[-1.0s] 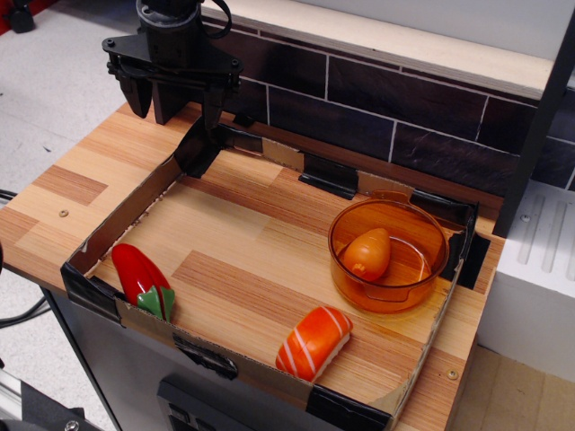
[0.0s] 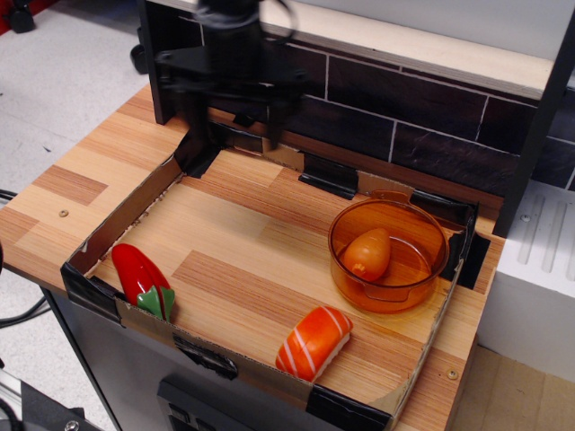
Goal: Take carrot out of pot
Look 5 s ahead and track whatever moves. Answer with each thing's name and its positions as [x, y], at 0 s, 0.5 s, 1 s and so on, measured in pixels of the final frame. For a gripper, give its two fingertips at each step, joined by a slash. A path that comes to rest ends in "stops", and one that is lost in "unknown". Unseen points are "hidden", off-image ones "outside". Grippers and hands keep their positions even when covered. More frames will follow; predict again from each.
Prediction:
orange toy carrot: [367, 255] [367, 255] [367, 255] [371, 256] [374, 256] [386, 248] [394, 210] [327, 158] [234, 175] [220, 195] [209, 204]
black robot gripper: [199, 137]/[274, 146] [295, 177]/[378, 192] [350, 227]/[432, 251] [348, 246]/[426, 270] [344, 260]/[420, 285] [355, 257]/[413, 273] [362, 222]/[424, 234] [295, 173]/[360, 179] [208, 189]/[263, 195] [194, 207]/[246, 215] [178, 211]/[247, 222]

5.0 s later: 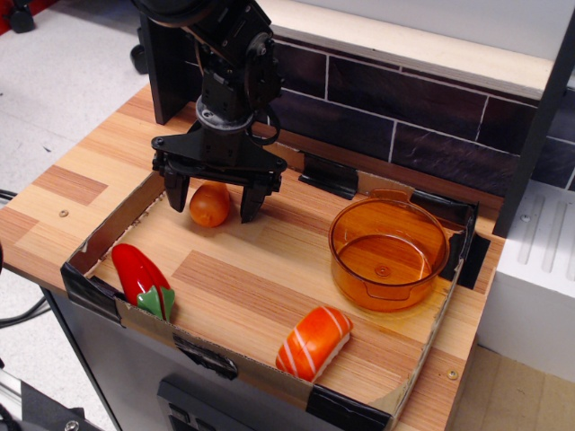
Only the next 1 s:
orange toy carrot: [209, 204] [221, 204] [232, 205]
black robot gripper: [178, 211]/[247, 222] [185, 168]/[259, 174] [192, 125]/[271, 127]

